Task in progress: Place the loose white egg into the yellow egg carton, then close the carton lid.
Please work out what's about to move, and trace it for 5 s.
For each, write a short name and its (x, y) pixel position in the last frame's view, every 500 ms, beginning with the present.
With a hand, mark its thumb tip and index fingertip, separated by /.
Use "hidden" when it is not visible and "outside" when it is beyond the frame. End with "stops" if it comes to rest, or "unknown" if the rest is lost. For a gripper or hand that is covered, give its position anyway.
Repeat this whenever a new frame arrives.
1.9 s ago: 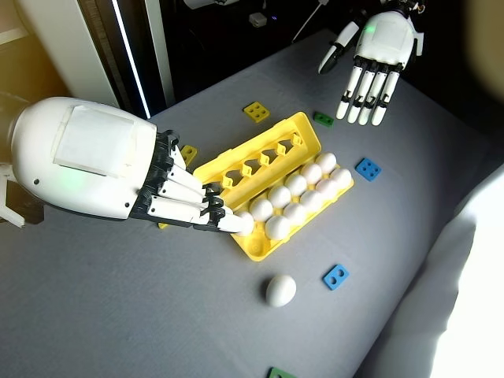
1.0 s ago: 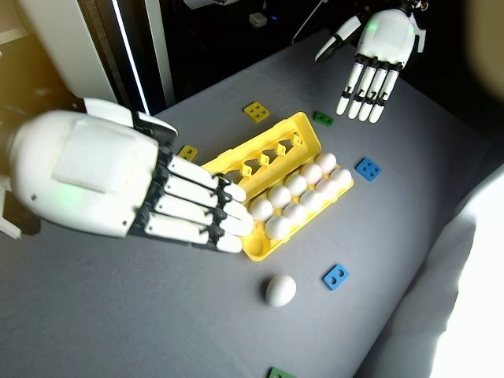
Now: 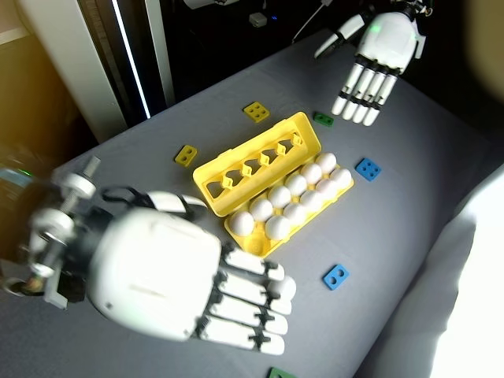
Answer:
left robot hand: (206, 207)/(283, 273) (240, 235)/(321, 291) (250, 258)/(311, 299) (261, 275)/(306, 302) (270, 280)/(308, 299) (271, 279)/(309, 295) (271, 279)/(306, 292) (269, 282)/(301, 295) (268, 282)/(298, 295) stops
right robot hand: (316, 57)/(335, 113) (312, 55)/(328, 111) (313, 56)/(328, 111) (312, 56)/(324, 111) (308, 57)/(317, 112) (306, 58)/(313, 114) stops

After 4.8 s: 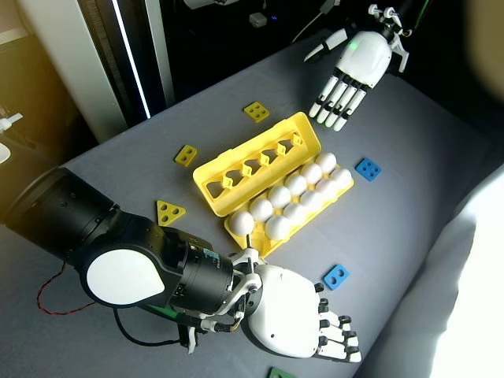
left robot hand: (267, 283)/(295, 295) (268, 283)/(295, 294) (268, 283)/(295, 294) (268, 283)/(295, 293) (268, 283)/(295, 292) (271, 280)/(298, 290) (276, 268)/(304, 278) (274, 232)/(302, 239) (263, 227)/(291, 235) (251, 235)/(279, 244) (239, 243)/(267, 252)

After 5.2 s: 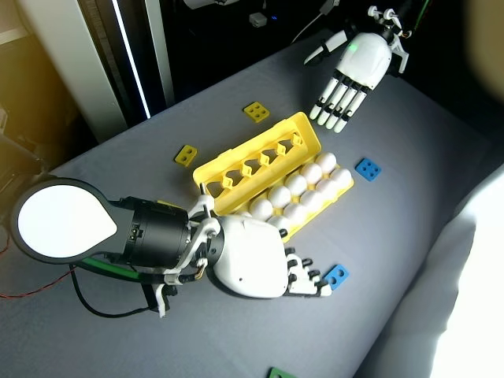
left robot hand: (240, 237)/(268, 244) (245, 238)/(272, 241) (247, 237)/(274, 238) (247, 236)/(274, 237) (247, 236)/(275, 237) (247, 237)/(280, 238) (246, 238)/(287, 240) (243, 238)/(299, 241) (258, 234)/(326, 244) (219, 217)/(281, 239) (162, 210)/(234, 248)
right robot hand: (305, 63)/(312, 118) (305, 64)/(312, 119) (305, 64)/(312, 119) (305, 64)/(312, 119) (305, 64)/(312, 119) (305, 64)/(312, 119) (306, 65)/(313, 119) (306, 65)/(314, 119) (306, 64)/(313, 118) (293, 57)/(300, 113) (286, 57)/(290, 115)

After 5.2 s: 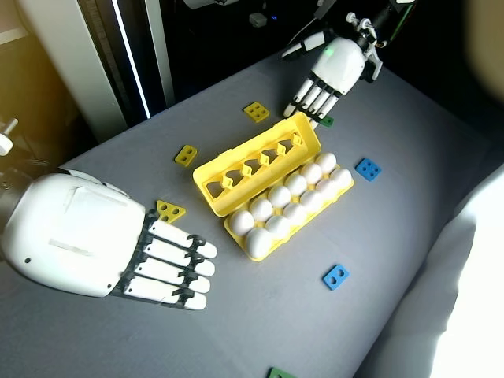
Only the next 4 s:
yellow egg carton lid: (257, 164) (257, 163) (272, 168) (286, 182) (291, 197) stops
left robot hand: (139, 207)/(216, 252) (136, 202)/(213, 246) (135, 201)/(213, 244) (135, 200)/(213, 244) (135, 200)/(213, 244) (135, 201)/(212, 244) (136, 197)/(211, 238) (145, 180)/(213, 211) (154, 162)/(215, 184)
right robot hand: (283, 57)/(286, 116) (278, 64)/(280, 119) (276, 64)/(279, 123) (278, 66)/(284, 129) (282, 68)/(292, 133) (293, 49)/(308, 115) (308, 30)/(322, 90) (309, 36)/(326, 93) (309, 41)/(330, 96)

